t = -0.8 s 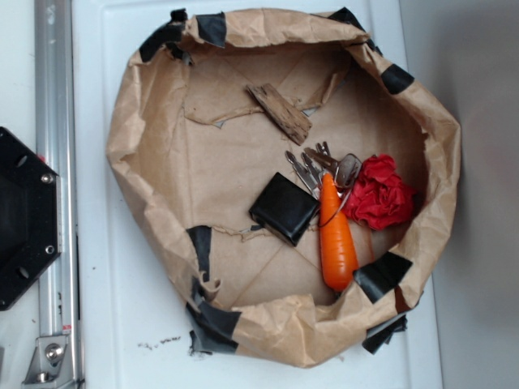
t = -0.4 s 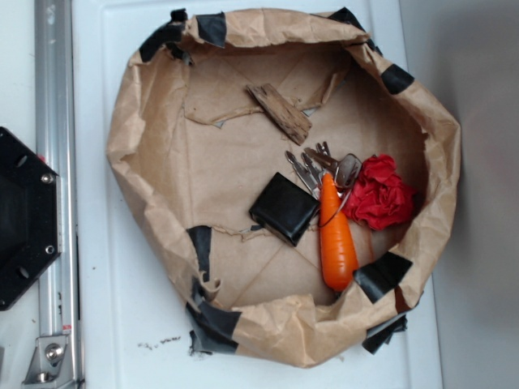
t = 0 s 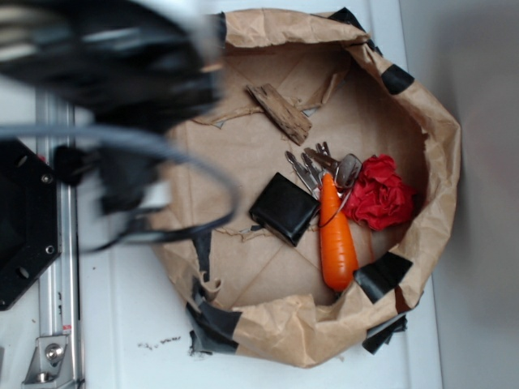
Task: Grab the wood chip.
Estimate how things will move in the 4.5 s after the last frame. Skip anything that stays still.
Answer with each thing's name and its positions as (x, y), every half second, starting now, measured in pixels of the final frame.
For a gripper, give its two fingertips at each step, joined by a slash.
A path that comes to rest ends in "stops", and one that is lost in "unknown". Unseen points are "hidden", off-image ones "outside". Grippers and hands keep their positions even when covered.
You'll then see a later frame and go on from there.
brown wood chip: (281, 113) hidden hidden hidden hidden hidden hidden hidden hidden (284, 81)
black robot gripper: (130, 130)/(193, 109) (172, 129)/(233, 102) (214, 128)/(273, 94) (239, 126)/(289, 93) (252, 124)/(290, 98) (265, 121)/(291, 103) (273, 116)/(293, 101) (273, 105)/(294, 90) (272, 95)/(296, 80) (272, 87)/(297, 71)

